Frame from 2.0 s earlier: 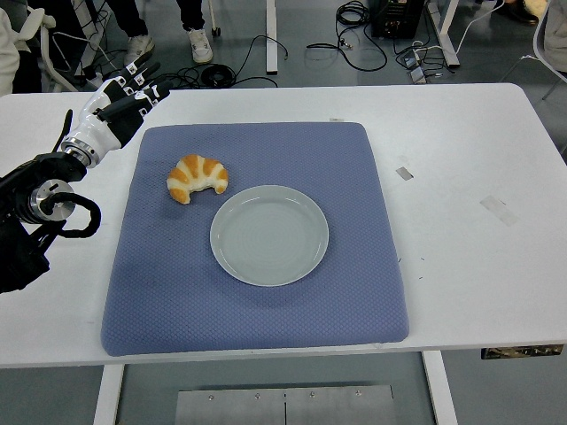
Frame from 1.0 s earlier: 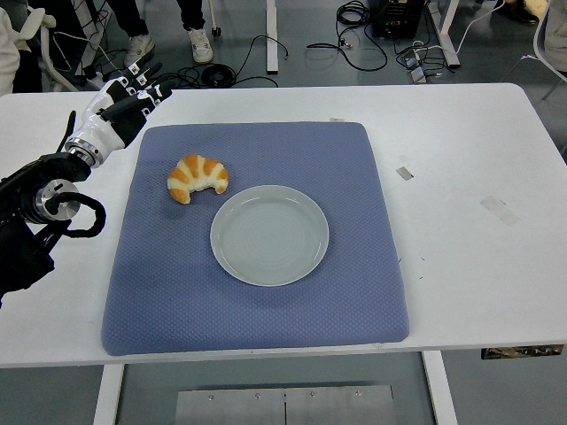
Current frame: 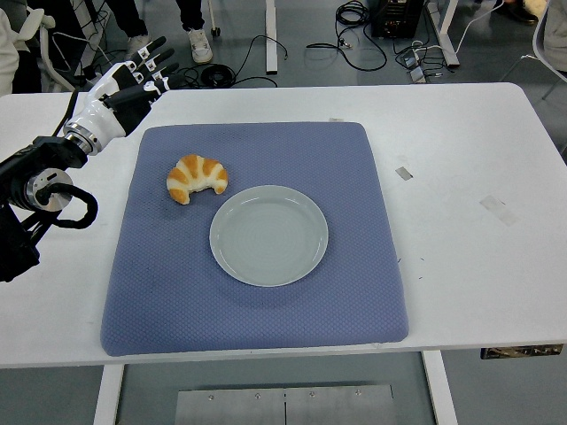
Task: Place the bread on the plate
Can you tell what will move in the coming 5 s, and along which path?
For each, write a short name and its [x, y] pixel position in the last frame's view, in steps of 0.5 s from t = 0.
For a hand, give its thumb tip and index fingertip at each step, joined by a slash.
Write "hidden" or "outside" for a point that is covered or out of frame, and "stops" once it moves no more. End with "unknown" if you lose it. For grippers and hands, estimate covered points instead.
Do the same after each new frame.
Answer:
croissant: [198, 177] [198, 177] [198, 177] [198, 177] [198, 177] [198, 177] [198, 177] [198, 177] [199, 172] [238, 153] [273, 189]
black and white robot hand: [184, 79]/[165, 38] [210, 117]/[205, 65] [215, 142]/[216, 86] [199, 157]/[207, 101] [194, 170]/[204, 114] [191, 178]/[199, 121] [192, 184]/[196, 128] [200, 188]/[205, 144] [203, 174]/[210, 151] [241, 156]/[249, 132] [276, 192]/[288, 168]

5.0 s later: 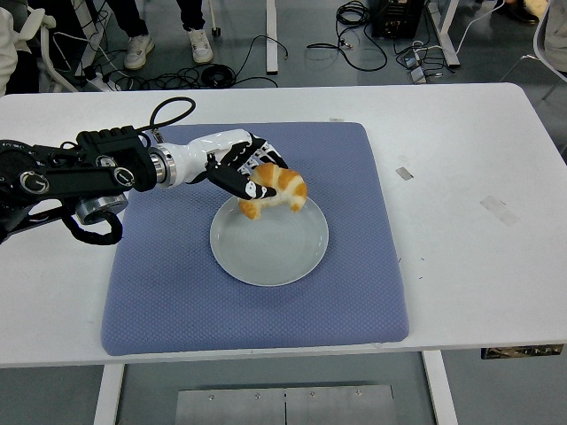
croissant: [273, 189] [267, 209] [267, 220] [271, 226] stops
black and white robot hand: [276, 192]/[288, 168] [270, 214]/[286, 191] [272, 226]/[287, 204] [276, 230]/[291, 209] [272, 233]/[288, 212] [273, 230]/[289, 209] [270, 232]/[290, 200] [269, 207]/[290, 163] [267, 148]/[265, 86] [244, 98]/[221, 44] [208, 81]/[184, 36]

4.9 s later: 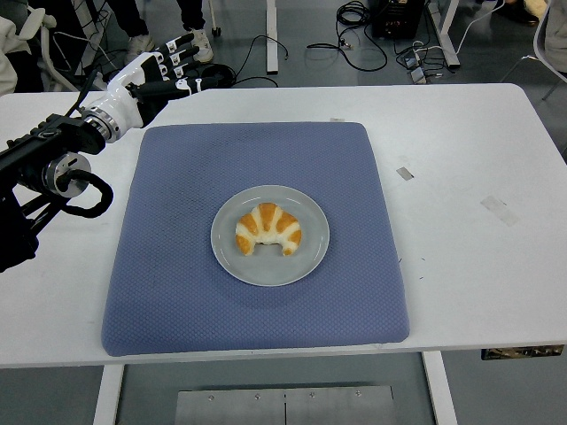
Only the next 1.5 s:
black and white robot hand: [219, 81]/[194, 35] [168, 77]/[148, 40] [168, 82]/[149, 47] [168, 84]/[149, 51]

